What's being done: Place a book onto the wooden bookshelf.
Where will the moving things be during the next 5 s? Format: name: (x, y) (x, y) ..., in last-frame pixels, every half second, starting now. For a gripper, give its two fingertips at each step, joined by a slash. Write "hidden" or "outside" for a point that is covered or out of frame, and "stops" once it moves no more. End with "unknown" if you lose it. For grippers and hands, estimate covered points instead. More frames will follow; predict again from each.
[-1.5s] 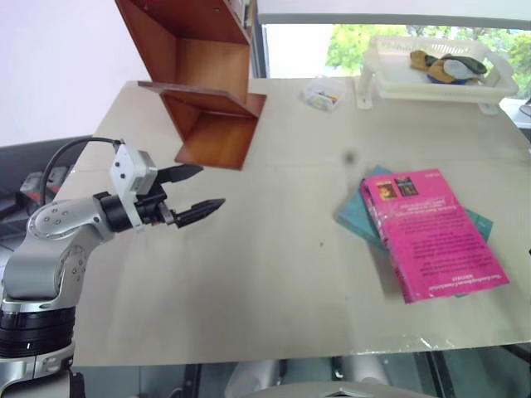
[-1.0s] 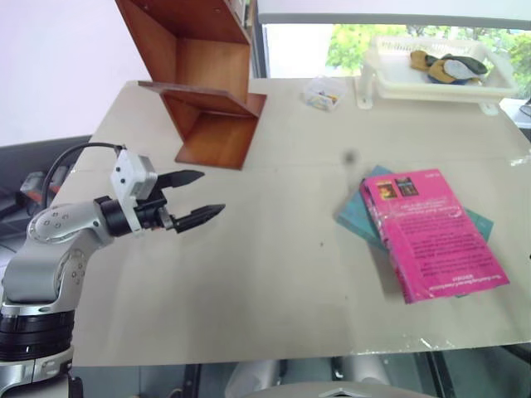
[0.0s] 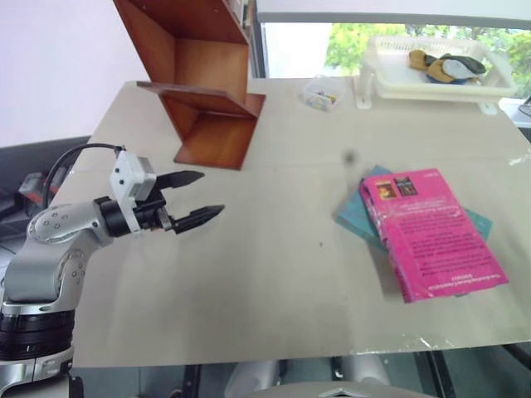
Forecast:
pink book: (427, 233) (417, 232) (407, 232) (393, 232) (385, 232) (375, 233) (372, 232) (366, 233) (355, 234) (344, 235) (345, 234)
teal book: (415, 226) (405, 225) (395, 223) (380, 224) (370, 224) stops
left gripper: (205, 174)/(225, 206) (208, 176)/(222, 212) (212, 178)/(219, 218) (212, 178)/(218, 219) (212, 177)/(218, 219) (214, 176)/(218, 219) (213, 177)/(216, 220) (218, 182)/(223, 223) (235, 190)/(242, 219) (261, 211)/(270, 227) (289, 241)/(297, 245)
right gripper: outside outside (453, 221)/(485, 216) (447, 229)/(477, 224) (451, 251)/(481, 240) (443, 245)/(471, 227) (441, 236)/(473, 211) (420, 234)/(449, 207) (412, 227)/(441, 201) (423, 218)/(455, 193) (457, 267)/(477, 224)

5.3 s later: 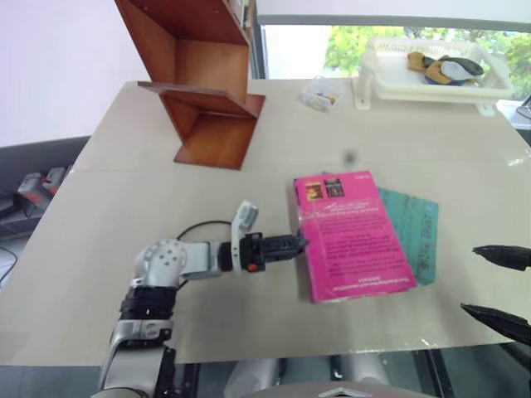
pink book: (348, 235) (351, 236) (344, 220) (336, 158) (354, 68) (319, 58) (237, 66) (198, 68) (195, 71) stops
left gripper: (300, 244)/(309, 242) (315, 243)/(326, 238) (311, 234)/(319, 230) (304, 190)/(310, 189) (300, 98)/(304, 107) (261, 55)/(262, 74) (196, 51)/(194, 71) (166, 53)/(163, 75) (144, 48)/(144, 81) (146, 65)/(152, 109) (171, 102)/(184, 153)
right gripper: (460, 305)/(472, 250) (465, 303)/(479, 250) (467, 293)/(481, 240) (497, 255)/(503, 205) outside outside outside outside outside outside outside

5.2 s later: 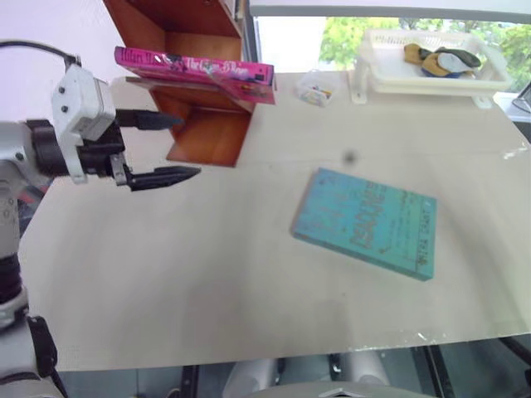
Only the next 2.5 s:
pink book: (198, 74) (207, 75) (220, 76) (217, 75) (210, 73) (206, 73)
teal book: (367, 222) (370, 225) (377, 228) stops
left gripper: (184, 121)/(201, 170) (220, 184)/(237, 216) (294, 148)/(320, 160) (317, 78)/(354, 81) (293, 83)/(331, 84) (302, 114)/(334, 127)
right gripper: outside (510, 237)/(505, 207) (493, 249)/(494, 220) outside outside outside

